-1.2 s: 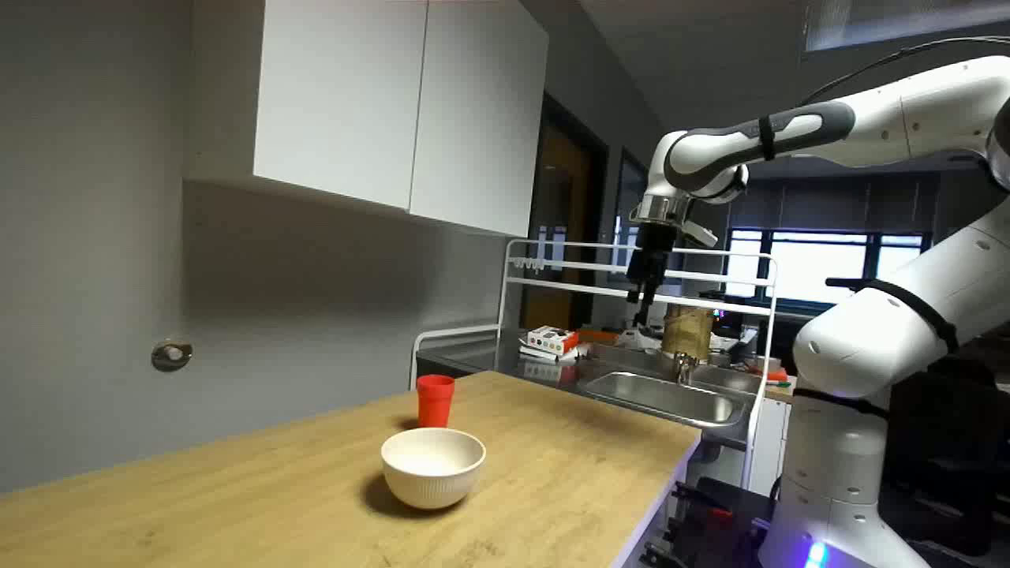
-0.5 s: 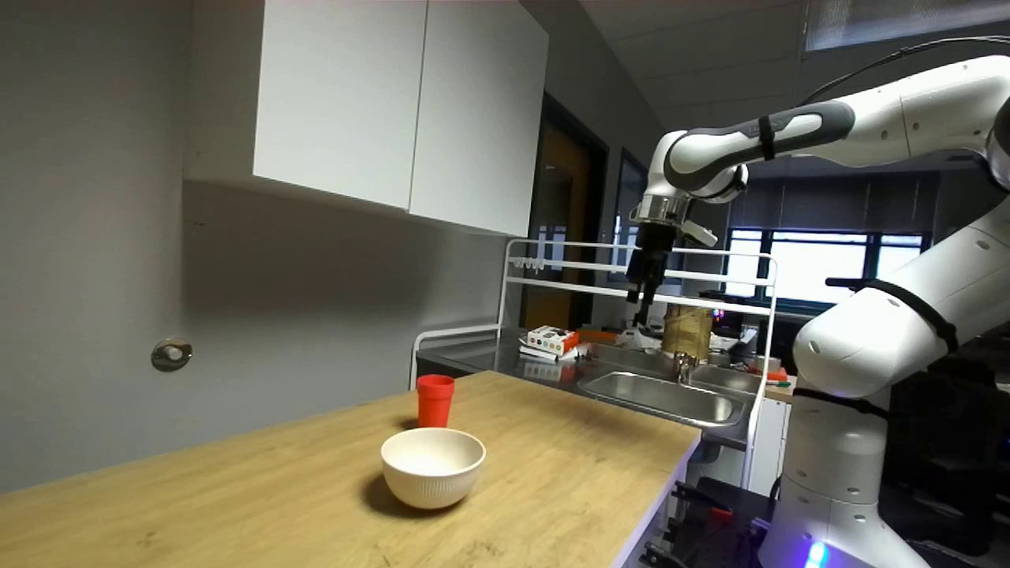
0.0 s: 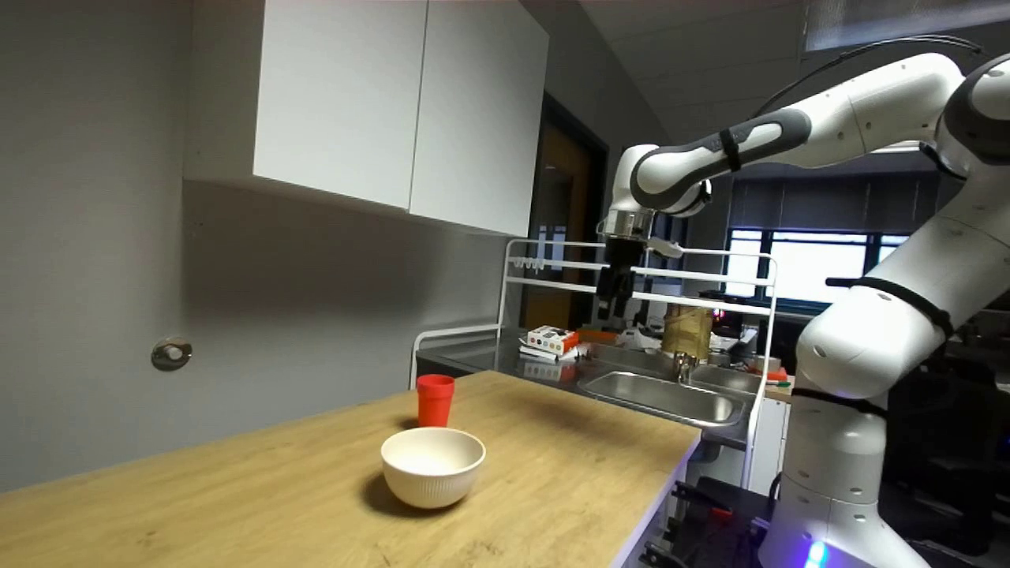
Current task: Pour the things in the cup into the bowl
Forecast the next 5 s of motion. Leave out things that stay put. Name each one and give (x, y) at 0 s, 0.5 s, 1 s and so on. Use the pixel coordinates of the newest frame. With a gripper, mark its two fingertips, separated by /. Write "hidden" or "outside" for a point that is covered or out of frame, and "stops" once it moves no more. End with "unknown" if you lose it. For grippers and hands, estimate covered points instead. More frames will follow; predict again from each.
red plastic cup: (434, 401) (434, 401) (434, 401) (434, 401) (435, 401) (437, 401) (440, 402) (446, 395) (473, 385) (466, 392) (459, 399)
gripper: (618, 315)/(603, 318) (559, 337)/(545, 346) (515, 345)/(498, 356) (480, 342)/(463, 353) (468, 365)/(451, 377) (462, 385)/(448, 395) (453, 389)/(450, 391) (453, 378)/(452, 380) (478, 364)/(478, 366) (492, 364)/(492, 367) (468, 368)/(468, 371)

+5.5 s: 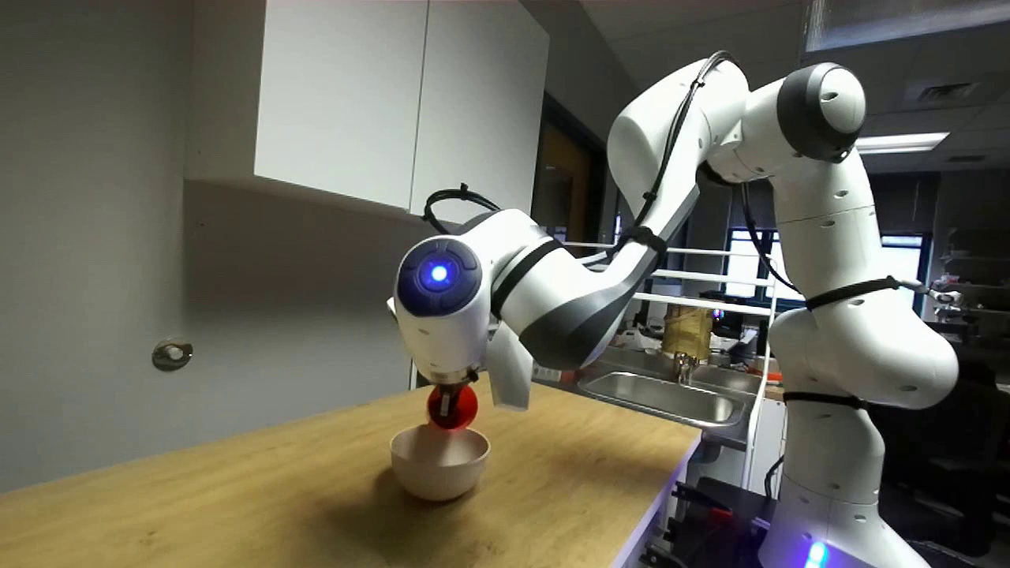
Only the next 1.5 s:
red plastic cup: (453, 405) hidden hidden (458, 379)
gripper: (453, 380)/(453, 384) (450, 370)/(449, 374) (463, 366)/(462, 370) (474, 367)/(472, 370)

